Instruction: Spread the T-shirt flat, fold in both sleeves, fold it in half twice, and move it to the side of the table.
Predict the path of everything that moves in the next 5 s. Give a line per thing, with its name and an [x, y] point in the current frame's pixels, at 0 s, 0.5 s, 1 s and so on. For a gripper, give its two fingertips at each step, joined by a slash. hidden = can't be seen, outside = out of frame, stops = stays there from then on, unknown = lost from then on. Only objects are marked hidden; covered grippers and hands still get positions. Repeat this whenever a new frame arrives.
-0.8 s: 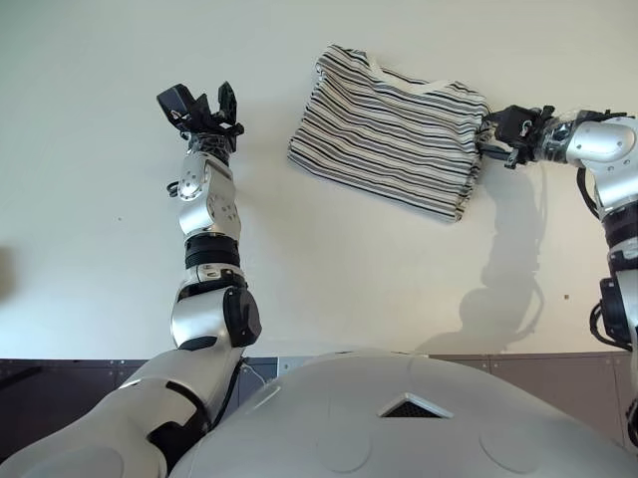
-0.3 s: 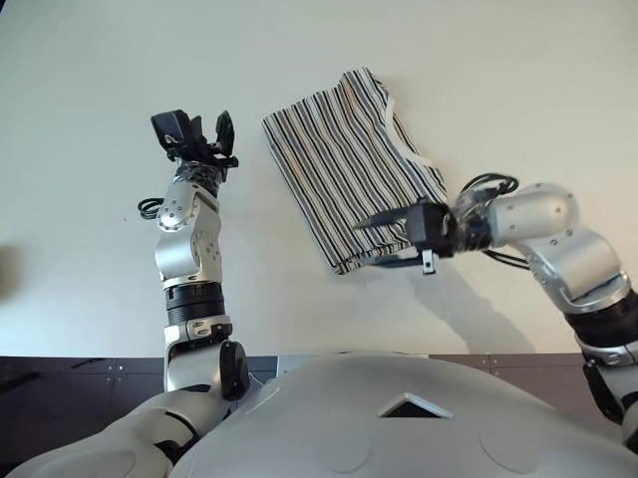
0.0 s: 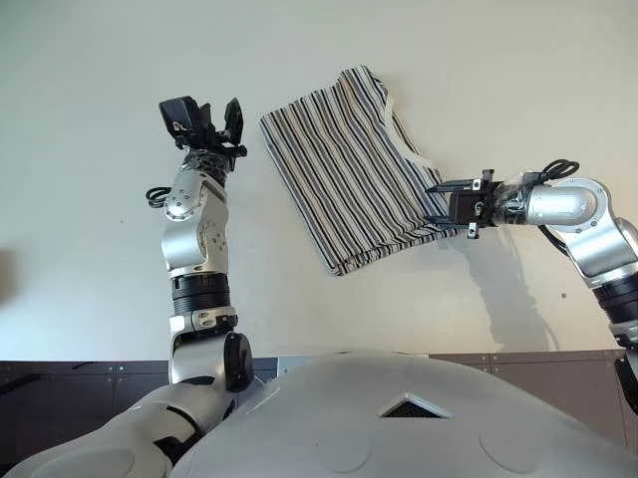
black and white striped T-shirt: [357, 172] [356, 196] [356, 206] [356, 206] [356, 206] [356, 206] [352, 223] [348, 195] [333, 174] [323, 169] [320, 166]
left gripper: [207, 104]/[235, 98] [199, 105]/[232, 113] [238, 177]/[255, 206] [283, 227]/[282, 267] [296, 242]/[293, 269] [302, 263]/[297, 269] [290, 282]/[287, 289] [282, 206]/[280, 205] [269, 162]/[266, 155] [233, 141]/[247, 139] [212, 133]/[233, 127]
right gripper: [424, 218]/[425, 190] [411, 247]/[412, 218] [419, 267]/[419, 240] [427, 287]/[422, 263] [423, 292]/[416, 275] [418, 284]/[413, 278] [430, 289]/[427, 282] [425, 187]/[424, 189] [403, 125]/[402, 132] [413, 77]/[433, 72] [359, 116]/[383, 100]

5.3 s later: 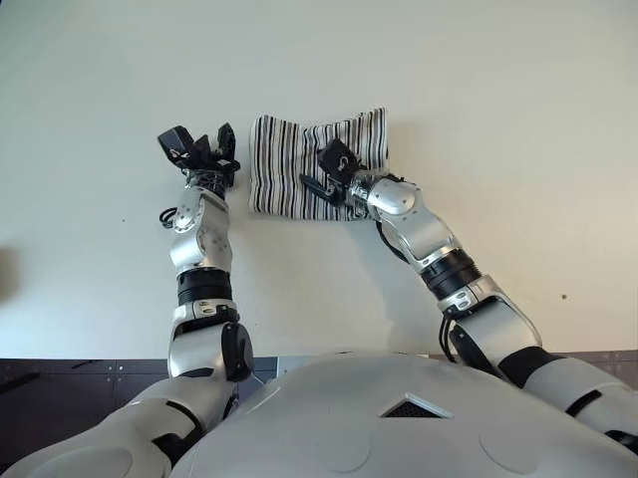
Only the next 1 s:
black and white striped T-shirt: [320, 166] [474, 144] [579, 129]
left gripper: [206, 135]/[227, 122] [190, 144]/[209, 126] [181, 88]/[204, 70]
right gripper: [300, 175]/[319, 152] [457, 137]/[483, 123] [521, 48]/[553, 44]

